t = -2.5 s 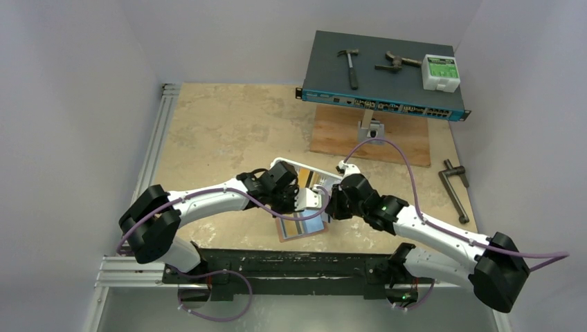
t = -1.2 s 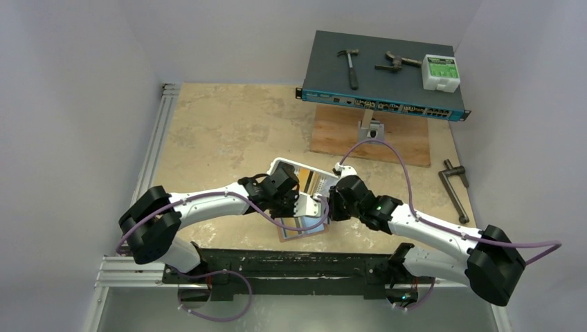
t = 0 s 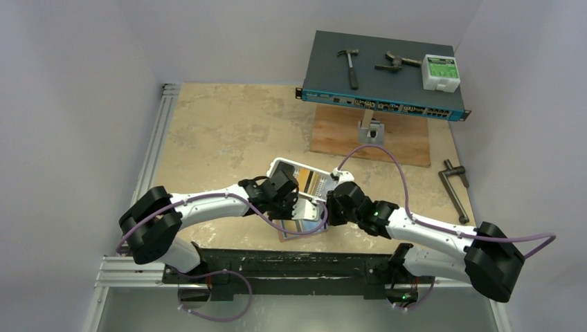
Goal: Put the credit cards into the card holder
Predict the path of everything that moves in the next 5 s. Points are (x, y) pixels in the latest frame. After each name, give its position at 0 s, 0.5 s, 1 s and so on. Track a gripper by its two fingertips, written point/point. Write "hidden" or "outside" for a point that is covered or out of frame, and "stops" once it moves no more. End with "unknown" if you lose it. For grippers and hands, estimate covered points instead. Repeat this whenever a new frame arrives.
silver card with black stripe: hidden hidden hidden hidden hidden (329, 218) (329, 218) (328, 218) (324, 215) (313, 215) (302, 220)
robot's left gripper: (287, 212)/(287, 215) (282, 214)/(281, 217) (281, 214)/(281, 216) (281, 215)/(281, 216) (281, 215)/(281, 217) (281, 215)/(281, 216) (281, 215)/(281, 216) (281, 215)/(281, 216) (281, 215)/(281, 216) (280, 214)/(280, 215) (264, 218)/(264, 219)
robot's right gripper: (322, 216)/(323, 216) (317, 218)/(318, 218) (314, 219)/(315, 219) (313, 219)/(314, 219) (328, 216)/(329, 217) (329, 220)/(331, 220) (329, 220)/(330, 220) (327, 219)/(328, 219) (322, 217)/(324, 217) (311, 219)/(312, 219) (302, 221)/(303, 221)

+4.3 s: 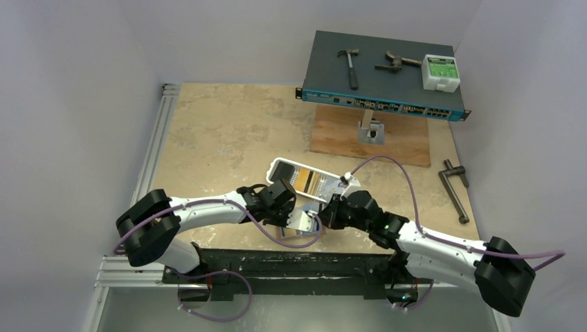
silver card with black stripe: (317, 214) (304, 219) (299, 221) (307, 217) stops
robot's left gripper: (281, 215)/(281, 216) (269, 215)/(269, 216) (275, 221)/(274, 222) (284, 224)/(282, 226) (284, 227)/(282, 228) (284, 227)/(283, 227) (284, 230)/(284, 231) (284, 231)/(283, 232) (293, 223)/(282, 231) (289, 219)/(279, 224) (286, 208)/(269, 219)
robot's right gripper: (315, 217)/(316, 217) (303, 221)/(304, 221) (300, 222)/(301, 222) (308, 217)/(308, 217) (305, 218)/(306, 218) (307, 219)/(308, 219) stops

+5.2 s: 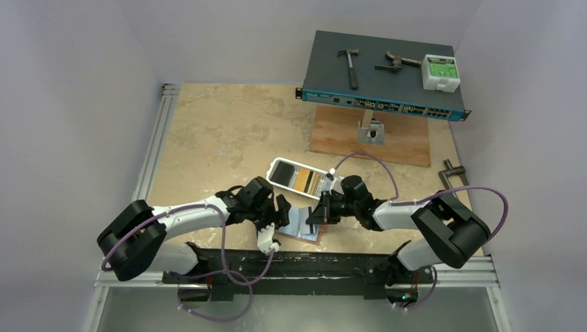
robot's left gripper: (290, 207)/(275, 215) (289, 216)/(275, 220) (286, 220)/(275, 224) (288, 221)/(275, 226) stops

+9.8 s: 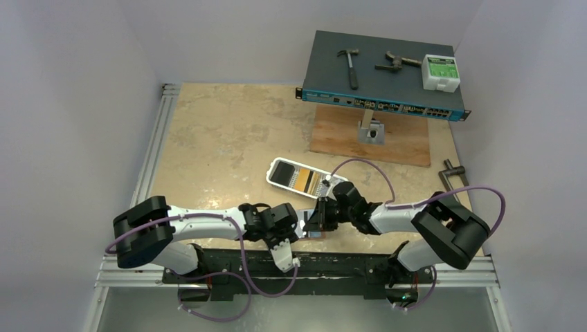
silver card with black stripe: (302, 224) (299, 222) (296, 221) hidden hidden hidden hidden (296, 227) (295, 227) (291, 227) (290, 228)
robot's left gripper: (286, 222)/(276, 229) (286, 221)/(276, 228) (287, 214)/(278, 223) (286, 215)/(277, 224) (291, 216)/(283, 224) (291, 214)/(284, 223) (283, 212)/(275, 223) (269, 189)/(265, 216) (268, 193)/(268, 221) (271, 206)/(271, 211) (271, 211)/(271, 214)
robot's right gripper: (304, 229)/(305, 229) (300, 228)/(303, 228) (296, 229)/(305, 229) (300, 227)/(313, 227) (298, 224)/(310, 224) (293, 227)/(305, 225) (302, 210)/(319, 210) (331, 224)/(346, 224) (327, 229)/(342, 229) (317, 226)/(331, 227) (317, 224)/(326, 224)

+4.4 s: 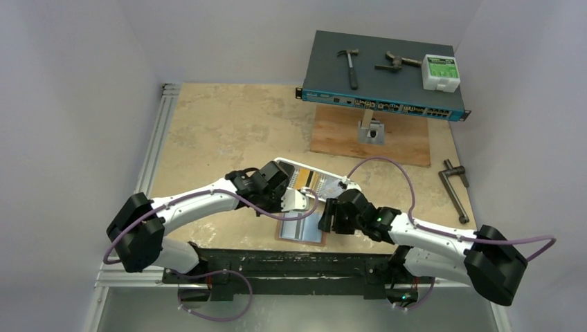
brown card holder with blue sleeves: (302, 227) (300, 230) (298, 232) (295, 234) (295, 235) (295, 237) (295, 240) stops
robot's right gripper: (318, 226)/(332, 227) (317, 224)/(326, 224) (313, 239)/(320, 238) (310, 236)/(318, 233) (310, 243)/(316, 240) (312, 247)/(316, 246) (309, 251)/(311, 249) (308, 260)/(312, 257) (315, 261)/(325, 261) (308, 248)/(319, 249) (309, 243)/(320, 243)

